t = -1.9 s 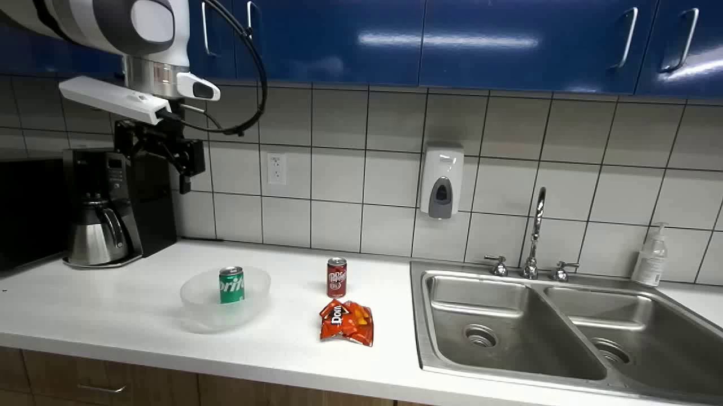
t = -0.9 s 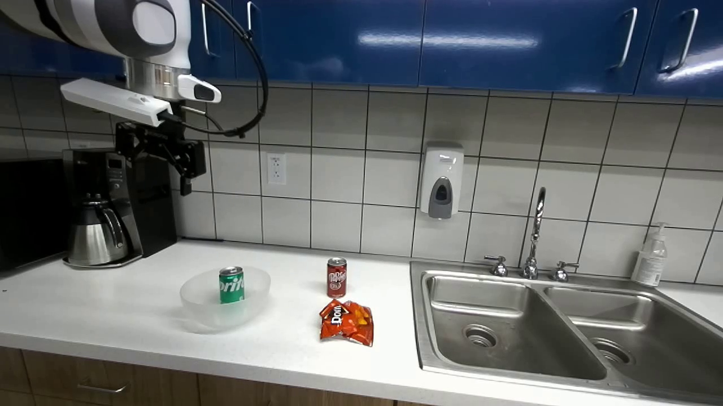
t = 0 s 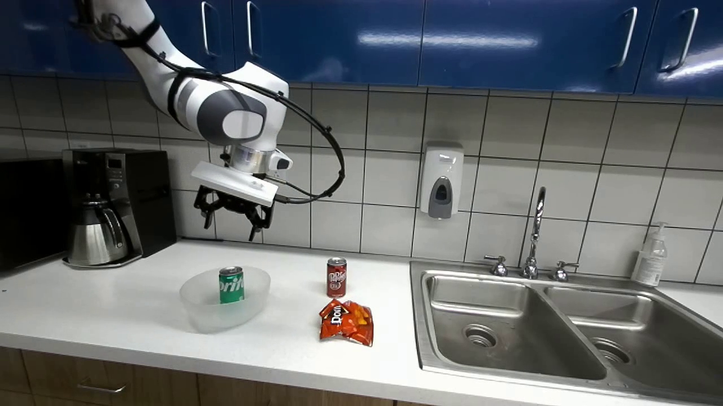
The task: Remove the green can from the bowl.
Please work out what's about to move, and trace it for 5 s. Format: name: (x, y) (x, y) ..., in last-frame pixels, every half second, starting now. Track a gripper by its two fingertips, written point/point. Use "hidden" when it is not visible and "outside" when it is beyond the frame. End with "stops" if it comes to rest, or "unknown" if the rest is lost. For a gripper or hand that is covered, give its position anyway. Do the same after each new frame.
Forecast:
gripper: (251, 239)/(210, 229) (239, 244)/(200, 237) (242, 250)/(204, 249) (249, 251)/(212, 254) (252, 265)/(216, 268) (250, 268)/(214, 272) (247, 274)/(211, 278) (248, 278)/(212, 283) (248, 279)/(213, 284) (244, 283)/(220, 287) (245, 276)/(222, 279)

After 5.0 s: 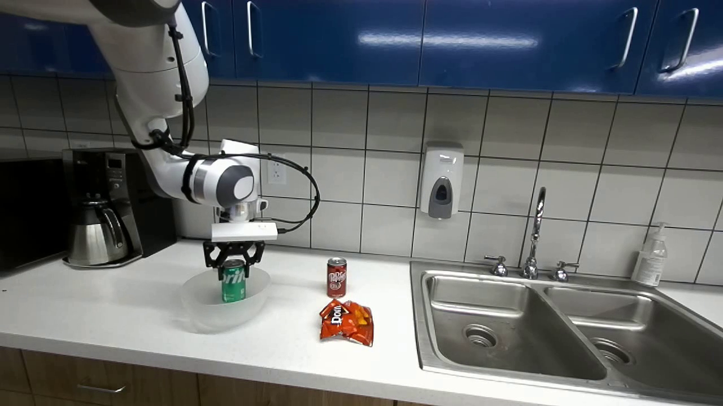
green soda can: (234, 282) (236, 254) (252, 243) (270, 238) (285, 246) (290, 261) (289, 273) (292, 281) (294, 290) (295, 298) (297, 302)
gripper: (245, 276)/(222, 279) (248, 249)/(225, 252) (261, 236)/(238, 238) (282, 233)/(260, 235) (302, 239)/(280, 240) (301, 258)/(278, 259) (301, 270)/(277, 271) (303, 278)/(280, 279) (306, 285)/(282, 287) (307, 293)/(283, 294) (315, 288)/(279, 289)

